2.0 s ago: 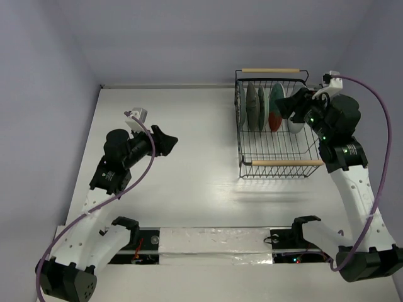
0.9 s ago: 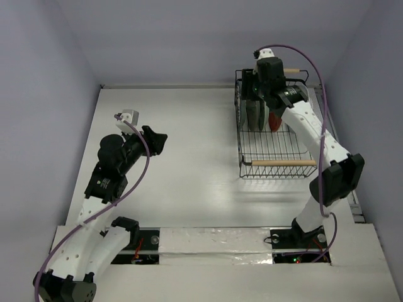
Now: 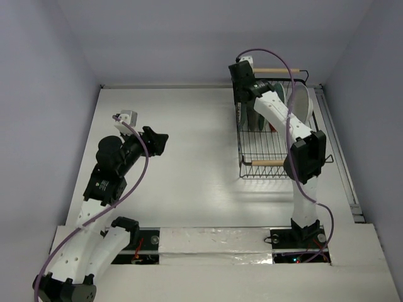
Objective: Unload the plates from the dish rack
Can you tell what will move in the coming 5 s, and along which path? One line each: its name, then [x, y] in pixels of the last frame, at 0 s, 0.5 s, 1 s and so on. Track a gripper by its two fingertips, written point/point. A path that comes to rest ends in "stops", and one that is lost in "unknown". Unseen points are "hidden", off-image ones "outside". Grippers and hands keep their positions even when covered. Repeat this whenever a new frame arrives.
blue floral plate: [242, 106] [242, 106] [241, 105] hidden [235, 67] [169, 144] [165, 143] [169, 149] stops
left gripper: [169, 135]/[163, 149] [168, 135]/[162, 150] [168, 136]/[163, 150] [164, 135]/[160, 150] [155, 133]/[154, 149] [141, 131]/[144, 150] [144, 131]/[147, 150] [146, 131]/[148, 151] [147, 131]/[149, 151] [141, 133]/[143, 154] [144, 133]/[144, 153]
right gripper: [237, 103]/[248, 103] [237, 101]/[242, 101] [233, 102]/[238, 102] [236, 94]/[241, 94] [253, 73]/[254, 79] [181, 131]/[184, 134] [179, 134]/[182, 137] [186, 143]/[190, 147] [196, 121]/[200, 128] [255, 94]/[267, 99] [272, 103]/[283, 106]

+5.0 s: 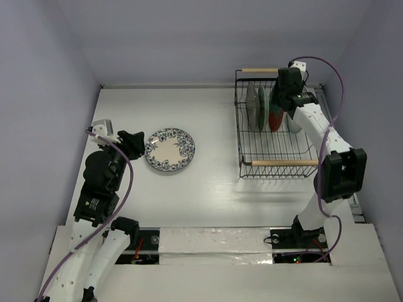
red and teal plate: [276, 108] [278, 108] [279, 108] [283, 86] [202, 104] [174, 126] [170, 134] [171, 142] [170, 147] stops
white deep plate: [299, 108] [299, 108] [298, 108] [297, 107] [282, 110] [274, 114] stops
mint green flower plate: [263, 108] [263, 108] [254, 108] [253, 109] hidden [251, 109] stops
gray plate: [253, 107] [253, 107] [247, 106] [243, 106] stops
right gripper: [272, 103]/[283, 106] [277, 103]/[281, 105] [279, 103]/[283, 104] [291, 95]/[294, 97] [219, 105]/[221, 108] [191, 123]/[193, 126] [186, 132]/[190, 135] [187, 142]/[195, 145] [194, 138]/[207, 142] [228, 109]/[235, 120] [266, 115]/[280, 117]

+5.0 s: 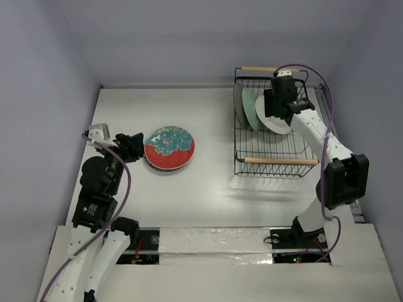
white deep plate: [273, 115] [273, 115] [273, 115] [279, 110] [283, 107] [287, 109] [281, 114] [277, 120] [282, 115] [272, 104] [235, 99]
right gripper: [266, 115]/[280, 117] [258, 128]/[269, 126] [257, 128]/[268, 126] [266, 121]/[273, 121] [271, 117]/[276, 119] [276, 116]/[280, 118] [283, 113]/[286, 116] [286, 118]/[289, 121] [296, 118]/[299, 120] [291, 103]/[294, 106] [258, 91]/[260, 95]

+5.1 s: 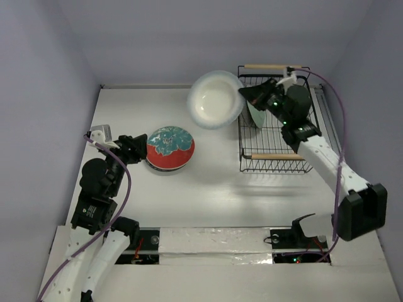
white deep plate: [216, 100] [182, 122] [168, 138] [165, 143] [168, 145] stops
right gripper: [239, 90]/[241, 93] [201, 109]/[203, 111] [184, 123]/[186, 125] [181, 128]/[183, 130] [179, 127]/[189, 133] [183, 127]/[195, 133] [196, 111]/[204, 119] [231, 98]/[238, 109] [246, 118]/[258, 119] [245, 121]/[256, 121] [248, 120]/[256, 121]

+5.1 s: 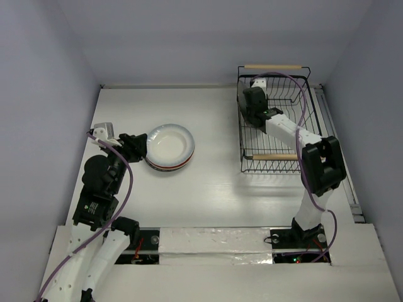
mint green flower plate: [257, 107] hidden [263, 105] [263, 105] [260, 106] [256, 106] hidden [210, 94] [184, 121] [168, 139] [169, 142]
right gripper: [249, 120]/[256, 121] [255, 118]/[260, 118] [257, 114]/[262, 115] [256, 113]/[261, 114] [253, 113]/[258, 114] [255, 111]/[260, 113] [267, 98]/[270, 102] [228, 98]/[230, 101] [200, 123]/[202, 125] [183, 138]/[187, 141] [183, 139]/[192, 143]

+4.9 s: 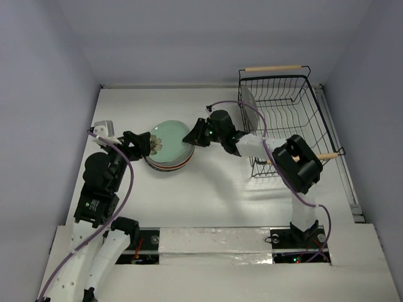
gray plate: [250, 107] [250, 107] [250, 107] [250, 107] [250, 107] [250, 107] [250, 107] [251, 107] [256, 106] [256, 106] [260, 101]
right gripper: [183, 140]/[190, 143] [183, 137]/[198, 141] [204, 122]/[218, 125] [230, 101]/[245, 102] [237, 99]/[250, 100] [237, 100]/[250, 101] [237, 100]/[250, 101] [240, 102]/[251, 103] [248, 102]/[254, 103] [250, 102]/[255, 103] [256, 98]/[261, 98]

